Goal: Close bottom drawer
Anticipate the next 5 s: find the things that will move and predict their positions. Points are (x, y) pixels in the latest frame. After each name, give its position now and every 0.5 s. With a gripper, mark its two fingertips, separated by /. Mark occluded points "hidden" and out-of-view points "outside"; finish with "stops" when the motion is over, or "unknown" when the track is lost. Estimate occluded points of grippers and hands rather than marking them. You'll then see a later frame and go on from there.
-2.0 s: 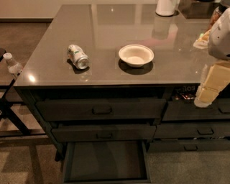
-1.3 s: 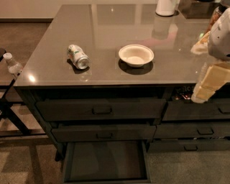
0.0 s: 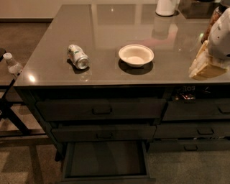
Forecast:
robot gripper: (193, 77)/(191, 72) (196, 96)/(194, 91) (199, 114)/(196, 110) (200, 130)/(198, 125) (198, 140)/(195, 135) (193, 155)/(190, 151) (183, 183)/(180, 178) (182, 183)/(179, 181) (178, 183)/(175, 183) (170, 183)/(167, 183) (165, 183)/(163, 183)

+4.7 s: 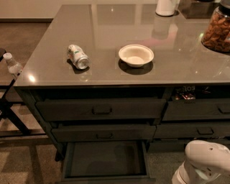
dark gray drawer: (107, 164) (107, 164) (107, 164) (107, 164) (107, 164) (107, 164) (107, 164) (107, 164) (107, 164) (107, 160) (106, 157)
robot gripper: (167, 183)/(164, 183) (164, 183)/(162, 183) (158, 183)/(156, 183) (151, 183)/(149, 183) (148, 183)/(147, 183) (146, 183)/(144, 183) (145, 183)/(143, 183) (144, 183)/(142, 183) (143, 183)/(141, 183) stops

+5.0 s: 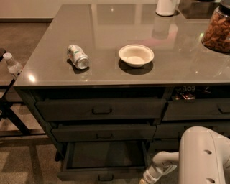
dark gray drawer: (106, 157) (106, 155) (106, 152) (106, 147) (106, 144) (106, 142) (106, 139) (106, 138) stops
robot gripper: (141, 183)/(139, 183) (140, 182)/(138, 180) (138, 176)/(137, 173) (138, 172)/(136, 169) (138, 167)/(136, 164) (138, 162)/(136, 159) (138, 158)/(137, 155) (138, 156)/(137, 153) (138, 154)/(136, 151) (141, 155)/(139, 152) (150, 161)/(149, 158)

